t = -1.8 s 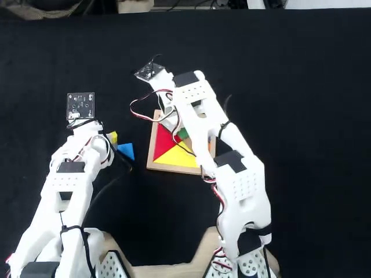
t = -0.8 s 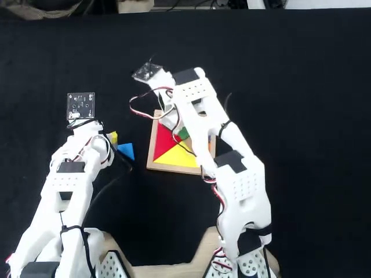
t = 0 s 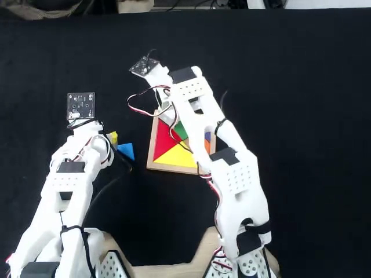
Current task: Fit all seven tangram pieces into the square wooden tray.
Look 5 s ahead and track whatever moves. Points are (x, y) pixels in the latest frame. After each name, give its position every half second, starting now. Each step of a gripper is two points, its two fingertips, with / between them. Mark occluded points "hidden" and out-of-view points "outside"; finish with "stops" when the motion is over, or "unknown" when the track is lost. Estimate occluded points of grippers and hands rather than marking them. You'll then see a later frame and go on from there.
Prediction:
small blue triangle: (127, 150) (127, 150) (127, 150) (127, 150) hidden hidden hidden hidden (109, 157) (108, 157) hidden
green square: (184, 129) (185, 130) (184, 134) (180, 135) stops
large red triangle: (165, 140) (165, 141) (166, 145) (163, 148) stops
left gripper: (114, 134)/(88, 139) (115, 137)/(89, 141) (115, 137)/(89, 141) (115, 137)/(89, 141) (126, 138)/(99, 146) (136, 140)/(109, 150) (141, 141)/(114, 155) (123, 141)/(97, 158) (116, 138)/(91, 152) (122, 143)/(99, 140) (116, 164)/(105, 143)
right gripper: (179, 120)/(189, 114) (180, 122)/(190, 116) (177, 127)/(187, 120) (168, 127)/(177, 120) (188, 127)/(197, 123) (209, 128)/(217, 125) (224, 129)/(232, 127) (221, 133)/(229, 131) stops

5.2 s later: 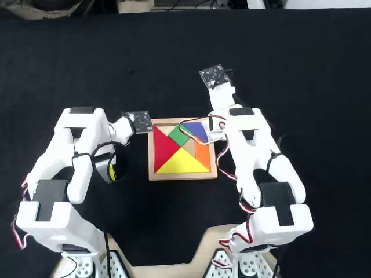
left gripper: (114, 173)/(108, 145) (114, 168)/(103, 145) (117, 162)/(98, 147) (119, 160)/(97, 150) (116, 160)/(97, 150) (115, 157)/(97, 151) (110, 155)/(97, 150) (129, 132)/(121, 126) (145, 132)/(140, 124) (161, 133)/(159, 123) (164, 131)/(161, 121)
right gripper: (219, 134)/(227, 131) (219, 134)/(227, 131) (219, 134)/(227, 131) (219, 134)/(227, 131) (219, 134)/(227, 131) (219, 134)/(227, 131) (219, 134)/(227, 131) (246, 131)/(254, 130) (258, 130)/(265, 131) (269, 130)/(277, 131) (271, 130)/(279, 131)

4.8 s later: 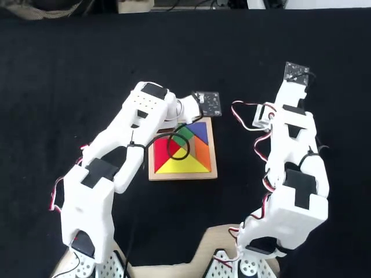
square wooden tray: (181, 149) (181, 149) (181, 149) (181, 149) (181, 149) (181, 149) (177, 149) (170, 151) stops
small blue triangle: hidden hidden (167, 127) (167, 127) (167, 127) (166, 127) (162, 128) (155, 129) stops
green square: (180, 135) (180, 135) (180, 135) (180, 135) (180, 135) (180, 135) (176, 135) (169, 136) stops
large red triangle: (163, 148) (163, 148) (163, 148) (163, 148) (163, 148) (163, 148) (159, 149) (152, 151) stops
large yellow triangle: (182, 164) (182, 164) (182, 164) (182, 164) (182, 164) (182, 164) (178, 165) (171, 166) stops
purple triangle: (198, 130) (198, 130) (198, 130) (198, 130) (198, 130) (198, 130) (194, 130) (187, 131) stops
orange parallelogram: (202, 153) (202, 153) (202, 153) (202, 153) (202, 153) (202, 153) (198, 154) (191, 154) stops
small tan triangle: (190, 147) (190, 147) (190, 147) (190, 147) (190, 147) (190, 147) (186, 147) (179, 148) stops
left gripper: (165, 132)/(163, 122) (161, 128)/(157, 119) (158, 124)/(151, 116) (116, 108)/(106, 102) (102, 138)/(95, 137) (113, 147)/(107, 147) (132, 148)/(126, 149) (133, 148)/(128, 149) (82, 108)/(75, 110) (31, 96)/(17, 102) (32, 87)/(0, 108)
right gripper: (271, 130)/(279, 131) (271, 130)/(279, 131) (271, 130)/(279, 131) (264, 132)/(271, 132) (240, 134)/(248, 133) (221, 141)/(229, 140) (213, 143)/(220, 141) (206, 144)/(213, 142) (238, 118)/(245, 116) (265, 109)/(273, 108) (301, 108)/(311, 107)

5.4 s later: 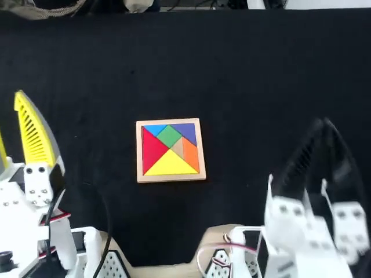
left gripper: (19, 92)/(0, 110) (47, 112)/(25, 124) (74, 132)/(51, 138) (101, 152)/(77, 152) (105, 173)/(79, 176) (107, 182)/(80, 185) stops
right gripper: (318, 120)/(327, 119) (294, 125)/(303, 125) (271, 131)/(278, 131) (247, 137)/(254, 137) (246, 172)/(253, 172) (244, 186)/(251, 186) stops

